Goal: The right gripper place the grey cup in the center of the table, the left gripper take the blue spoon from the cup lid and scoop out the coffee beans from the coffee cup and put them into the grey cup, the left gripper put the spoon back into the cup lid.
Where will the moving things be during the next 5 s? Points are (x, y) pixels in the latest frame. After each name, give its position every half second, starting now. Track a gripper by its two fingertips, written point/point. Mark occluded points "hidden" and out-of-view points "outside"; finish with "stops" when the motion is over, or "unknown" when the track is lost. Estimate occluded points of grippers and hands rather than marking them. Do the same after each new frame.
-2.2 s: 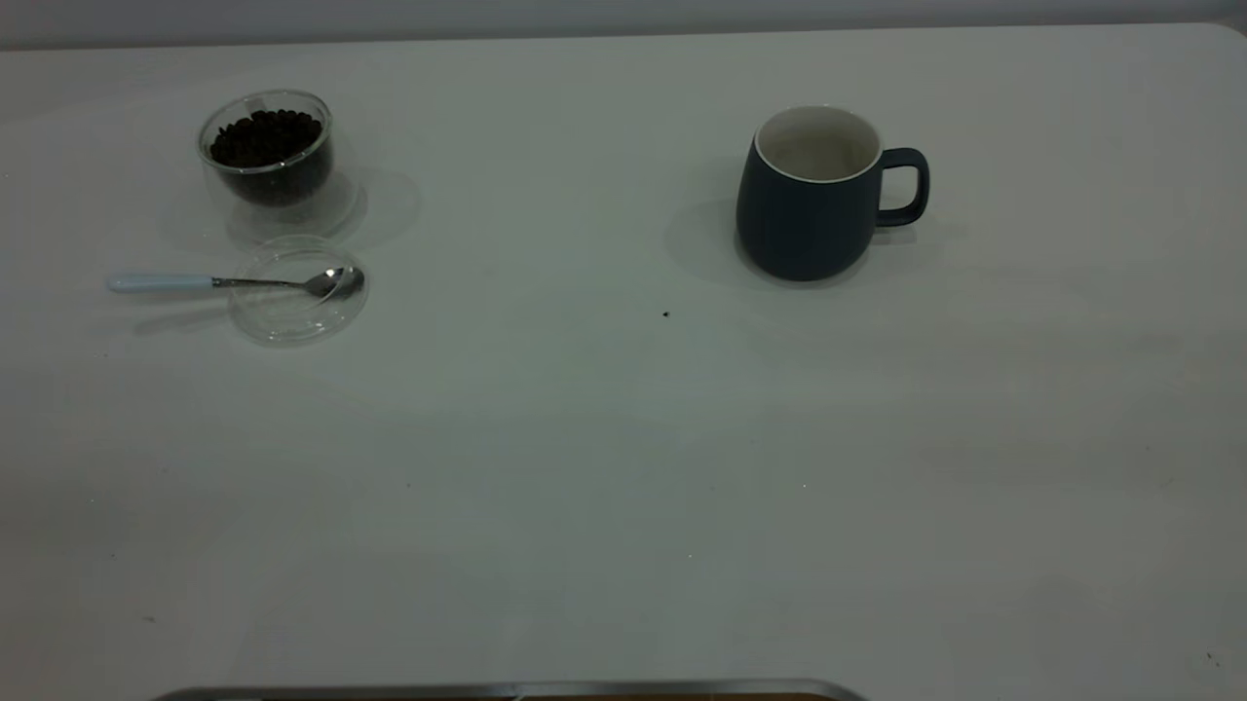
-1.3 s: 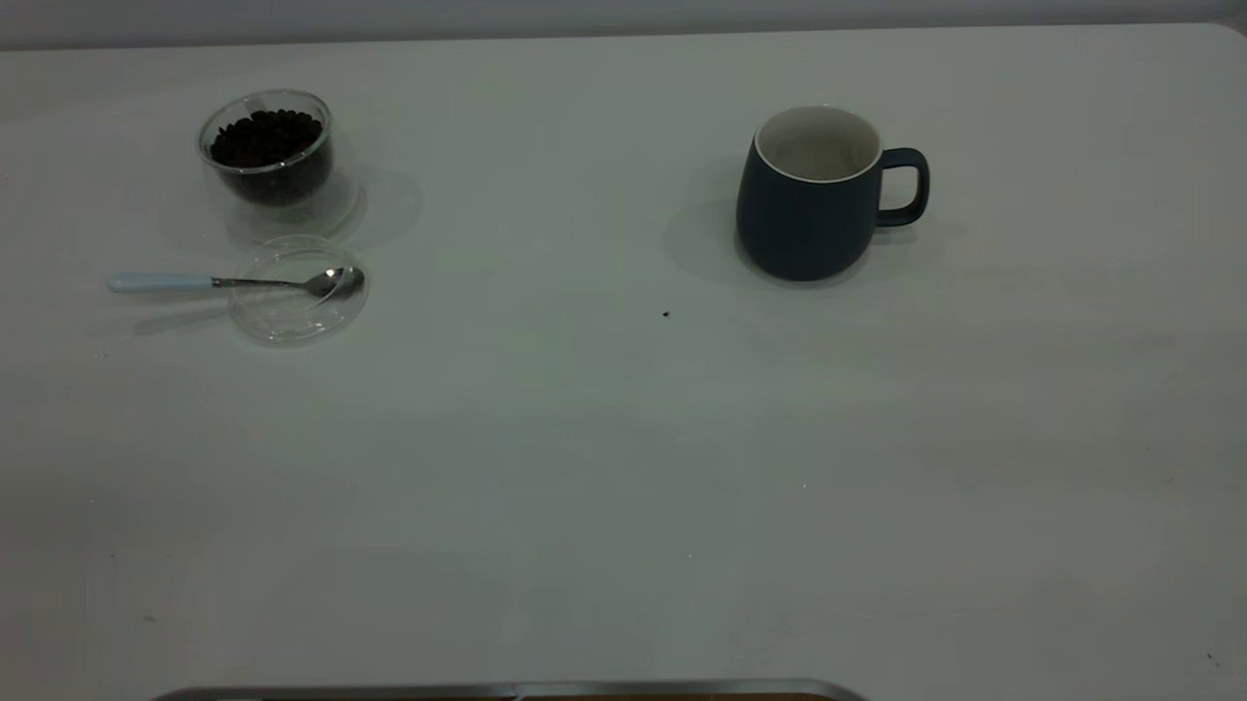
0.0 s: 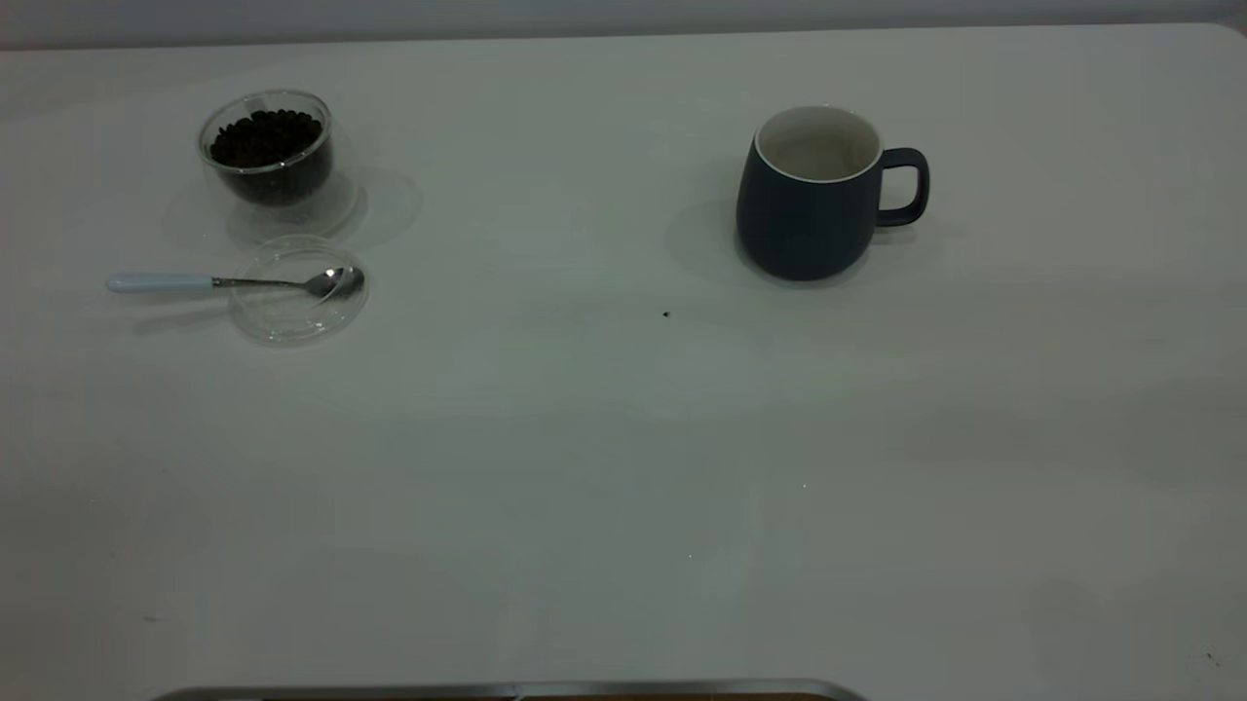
dark grey mug: (820, 193) (820, 193) (820, 193) (820, 193) (811, 191) (750, 183) (636, 191) (588, 200) stops
robot's right gripper: outside outside (1186, 81)/outside (1024, 100)/(1067, 54) (941, 172)/(962, 120) (842, 188)/(858, 135) (679, 194)/(694, 139) (676, 130)/(696, 79) outside outside outside

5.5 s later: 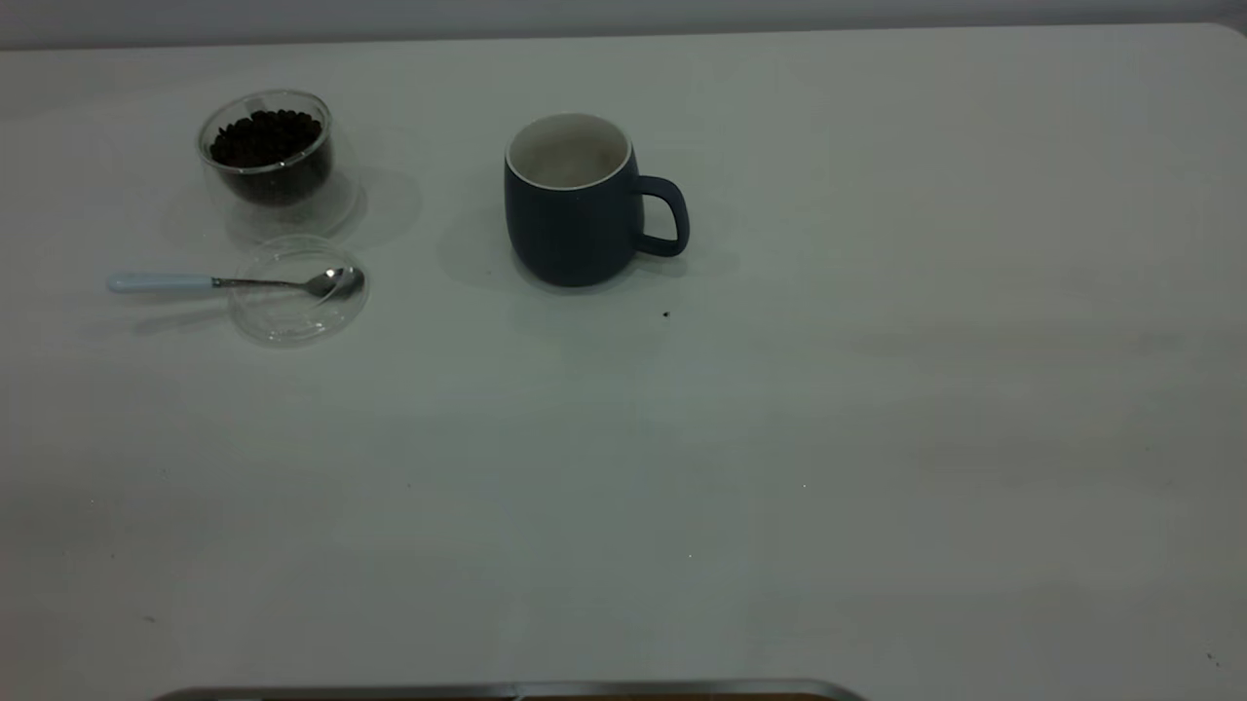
robot's left gripper: outside outside outside outside outside outside outside outside (32, 277)/(68, 248) (21, 267)/(68, 234) (83, 295)/(120, 262)

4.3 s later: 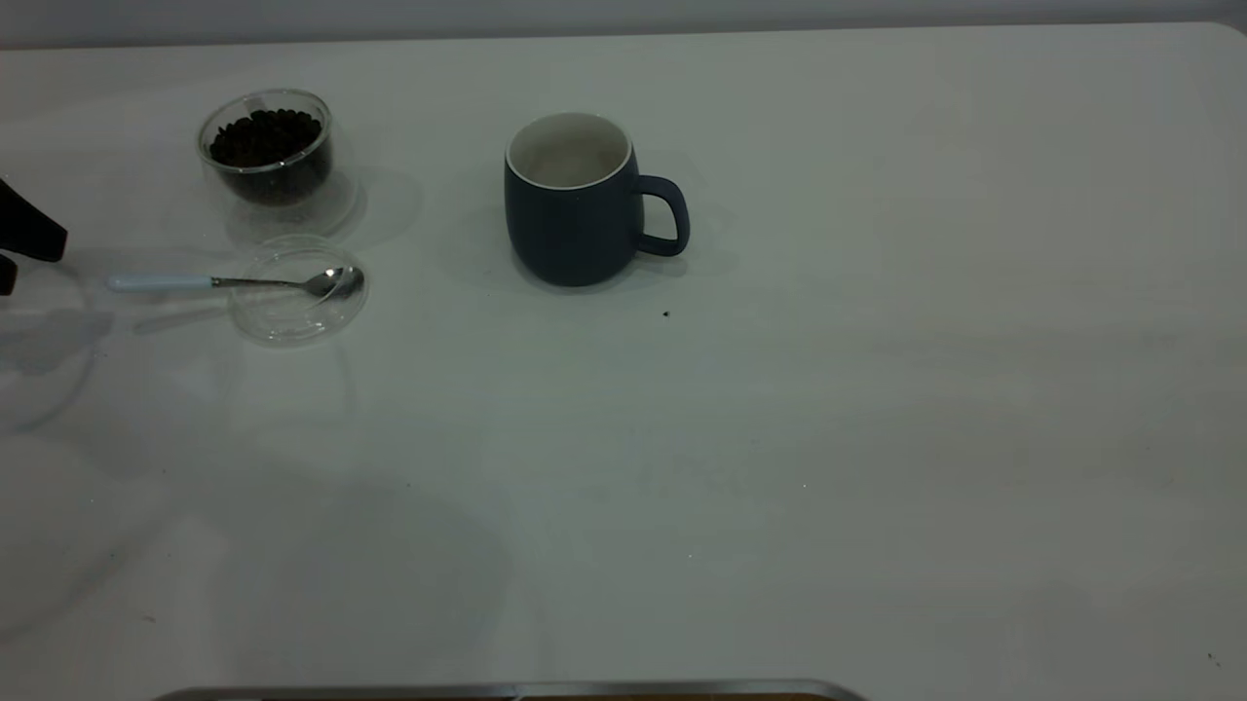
blue-handled spoon: (238, 282) (238, 282) (238, 282) (238, 282) (240, 283) (245, 284) (247, 284) (251, 281) (242, 262) (193, 195) (119, 44)
robot's left gripper: (16, 273)/(66, 239) (50, 271)/(90, 238) (99, 319)/(136, 285) (135, 299)/(163, 265) (140, 279)/(166, 243) (192, 298)/(219, 266) (194, 295)/(217, 265) (198, 290)/(212, 271) (204, 266)/(209, 256) (136, 211)/(140, 201) outside

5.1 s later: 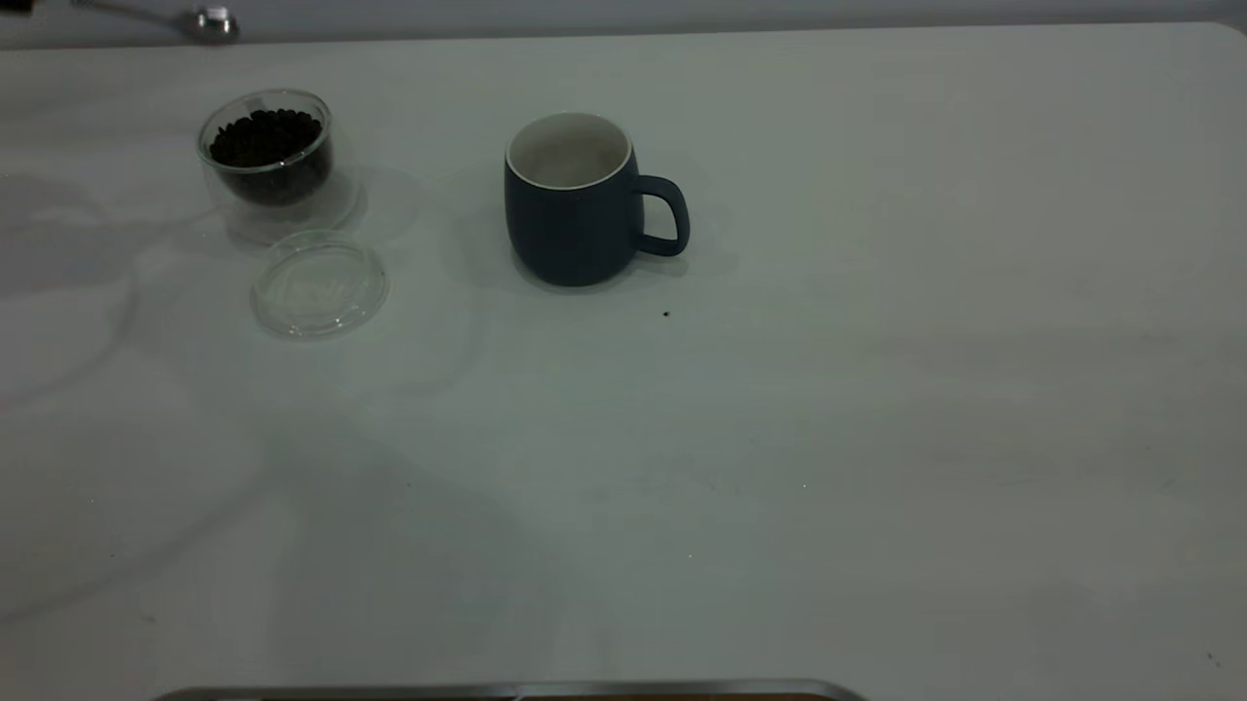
blue-handled spoon: (101, 8) (165, 137) (179, 152) (152, 125) (144, 127) (143, 128) (160, 116) (206, 72) (345, 62) (422, 72) (438, 76)
robot's left gripper: outside (120, 137)/(124, 127) (138, 147)/(142, 136) (108, 126)/(110, 114) (94, 131)/(95, 117) (94, 132)/(95, 117) (110, 122)/(111, 107) (164, 72)/(165, 56) (304, 61)/(307, 45) (382, 70)/(385, 55) (397, 72)/(400, 59)

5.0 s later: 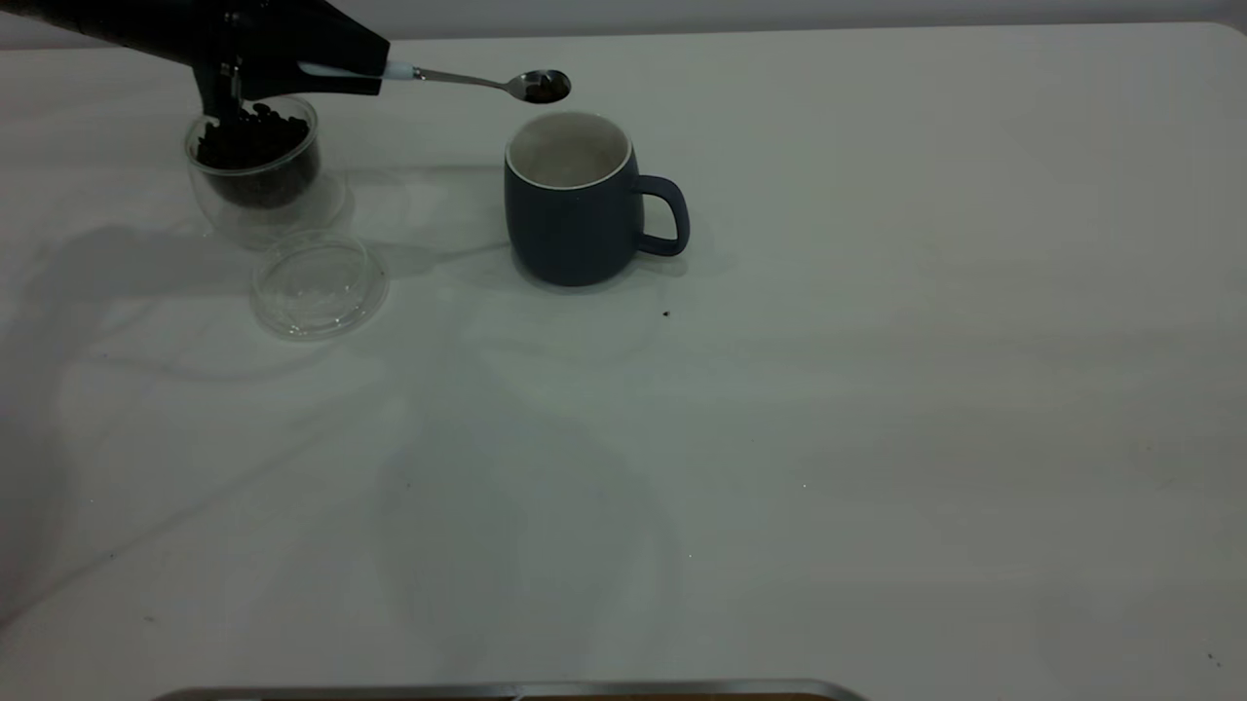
blue-handled spoon: (438, 76) (452, 81) (456, 80) (285, 59) (208, 173) (201, 218) (197, 234) (203, 232) (226, 246) (242, 259) (243, 268)
robot's left gripper: (397, 72)/(400, 59) (411, 79)/(415, 72) (415, 71)/(417, 70) (239, 46)/(240, 39) (151, 165)/(154, 158) (161, 206)/(164, 198) (142, 222)/(147, 213) (160, 222)/(165, 211) (188, 251)/(193, 240) (194, 255)/(199, 241) (188, 276)/(207, 234)

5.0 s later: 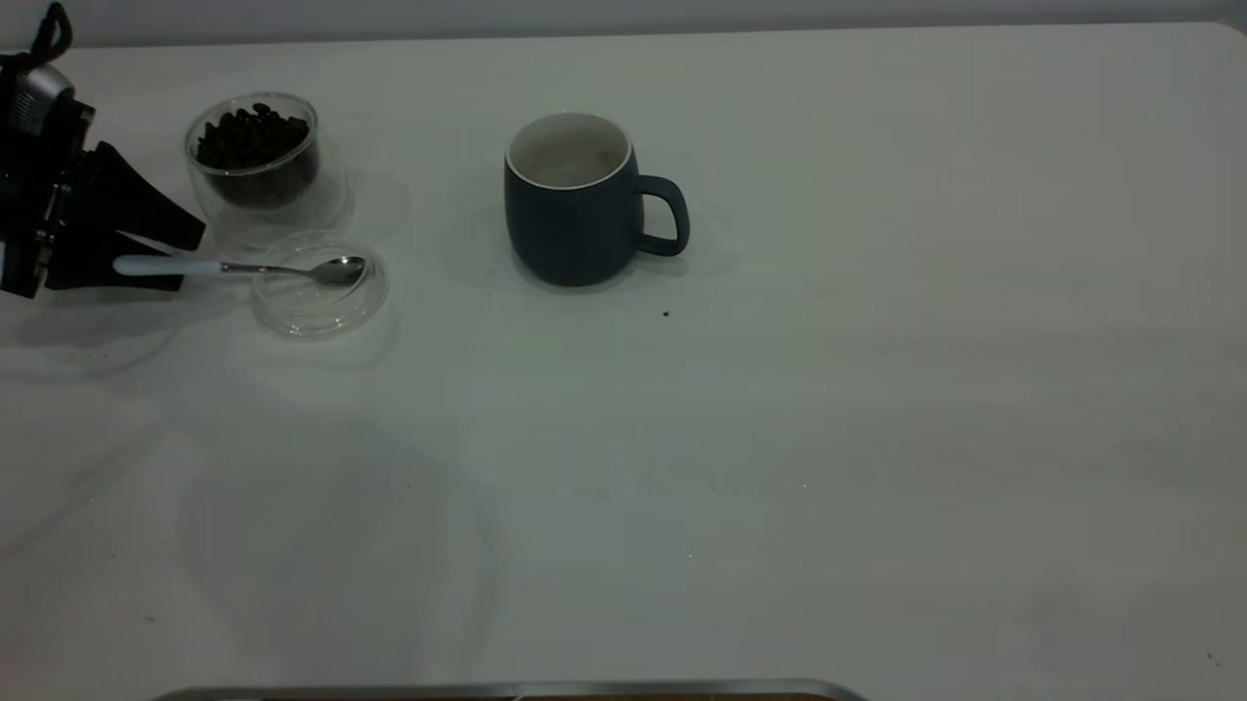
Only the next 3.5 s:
robot's left gripper: (188, 275)/(207, 234) (159, 269)/(180, 227) outside outside outside outside outside outside

